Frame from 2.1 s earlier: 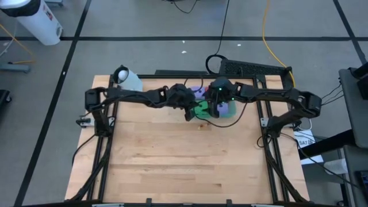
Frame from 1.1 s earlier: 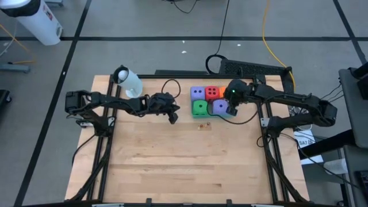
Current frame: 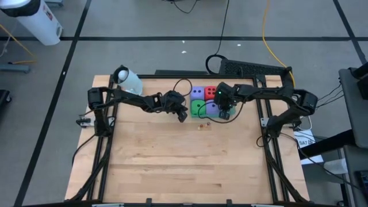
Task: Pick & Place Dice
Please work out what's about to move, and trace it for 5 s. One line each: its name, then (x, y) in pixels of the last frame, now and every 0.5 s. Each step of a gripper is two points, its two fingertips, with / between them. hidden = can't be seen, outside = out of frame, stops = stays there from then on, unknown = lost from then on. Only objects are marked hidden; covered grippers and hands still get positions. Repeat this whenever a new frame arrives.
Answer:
robot's left gripper: (188, 109)/(188, 109) (188, 109)/(188, 109) (177, 103)/(177, 103) (158, 112)/(158, 112) stops
robot's right gripper: (219, 108)/(219, 108) (219, 107)/(219, 107) (223, 104)/(223, 104) (216, 107)/(216, 107) (214, 115)/(214, 115) (218, 126)/(218, 126) (218, 121)/(218, 121) (211, 116)/(211, 116) (205, 114)/(205, 114) (217, 105)/(217, 105) (236, 104)/(236, 104)

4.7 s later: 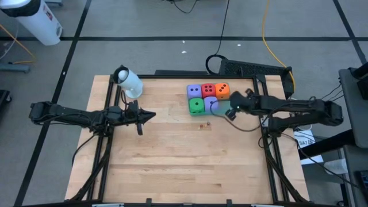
green plastic tray: (210, 102) (208, 101) (204, 101) (199, 100) (196, 100) (196, 100) (196, 100) (196, 100) (196, 100) (194, 100) (192, 99)
large purple die: (194, 91) (192, 91) (188, 90) (185, 89) (182, 88) (182, 88) (182, 88) (182, 88) (182, 88) (181, 87) (179, 86)
large red die: (208, 90) (206, 90) (202, 90) (199, 89) (196, 89) (196, 89) (196, 89) (196, 89) (196, 89) (195, 89) (193, 88)
large orange die: (222, 90) (221, 91) (216, 91) (213, 91) (210, 91) (210, 91) (210, 91) (210, 91) (210, 91) (209, 91) (207, 91)
large green die: (196, 105) (194, 105) (189, 103) (184, 103) (181, 102) (181, 102) (181, 102) (181, 102) (181, 102) (180, 101) (177, 99)
large purple die: (211, 104) (209, 104) (204, 103) (199, 103) (196, 102) (196, 102) (196, 102) (196, 102) (196, 102) (194, 102) (192, 101)
robot's left gripper: (156, 113)/(156, 114) (156, 113)/(156, 114) (156, 113)/(156, 114) (156, 113)/(156, 114) (156, 113)/(156, 114) (156, 113)/(156, 114) (156, 114)/(156, 114) (154, 115)/(155, 116) (148, 115)/(148, 115) (146, 112)/(146, 113) (146, 112)/(146, 113)
robot's right gripper: (230, 102)/(230, 102) (233, 105)/(233, 105) (223, 105)/(223, 105) (217, 104)/(217, 104) (219, 105)/(219, 105) (209, 126)/(209, 123) (204, 130)/(204, 122) stops

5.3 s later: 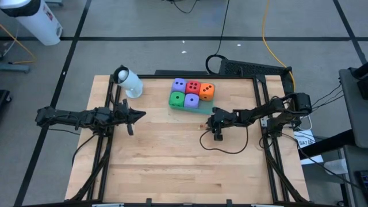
tiny dark die: hidden hidden hidden hidden hidden hidden (210, 124) (210, 124) (206, 122) (208, 108) (209, 105)
robot's right gripper: (206, 129)/(206, 124) (206, 128)/(205, 124) (205, 127)/(205, 125) (204, 126)/(204, 125) (210, 125)/(210, 121) (211, 126)/(211, 121) (212, 127)/(212, 123) (211, 126)/(211, 123) (207, 124)/(207, 122) (205, 107)/(205, 105) (208, 105)/(209, 102)

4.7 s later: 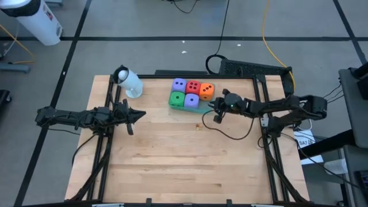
tiny orange die: (201, 126) (201, 126) (201, 126) (201, 126) (201, 126) (201, 126) (201, 126) (200, 125) (203, 111) (205, 106) (205, 107)
robot's right gripper: (208, 105)/(209, 103) (208, 106)/(210, 101) (208, 105)/(210, 99) (203, 109)/(204, 106) (200, 130)/(200, 124) (200, 127)/(201, 122) (200, 127)/(200, 123) (199, 125)/(200, 124) (201, 108)/(202, 106) (202, 107)/(205, 100) (198, 119)/(199, 110)

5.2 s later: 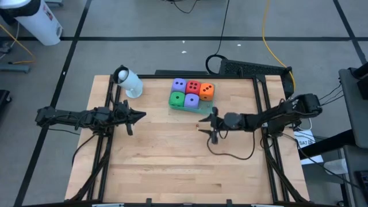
tiny yellowish die: (198, 129) (198, 129) (198, 129) (198, 129) (198, 129) (199, 117) (205, 103) stops
robot's right gripper: (198, 129)/(198, 121) (197, 132)/(199, 126) (197, 132)/(199, 126) (196, 131)/(198, 125) (197, 129)/(198, 127) (197, 119)/(197, 117) (204, 104)/(207, 99) (201, 105)/(205, 97) (203, 100)/(203, 99) (200, 104)/(206, 95) (201, 105)/(204, 97)

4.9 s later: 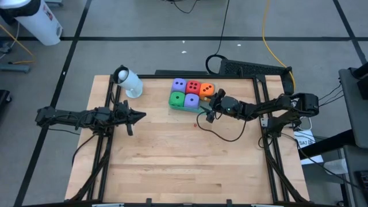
robot's left gripper: (146, 114)/(146, 114) (146, 114)/(146, 114) (146, 113)/(146, 114) (157, 112)/(157, 112) (179, 104)/(179, 104) (202, 102)/(202, 102) (204, 100)/(204, 100) (190, 101)/(190, 101) (165, 117)/(165, 117) (160, 118)/(160, 118) (160, 121)/(160, 121)
robot's right gripper: (200, 106)/(204, 96) (201, 104)/(202, 100) (199, 108)/(205, 96) (198, 112)/(201, 99) (198, 115)/(199, 101) (197, 113)/(199, 100) (197, 111)/(199, 98) (197, 111)/(199, 98) (196, 116)/(198, 102) (196, 122)/(196, 109) (199, 138)/(198, 125)

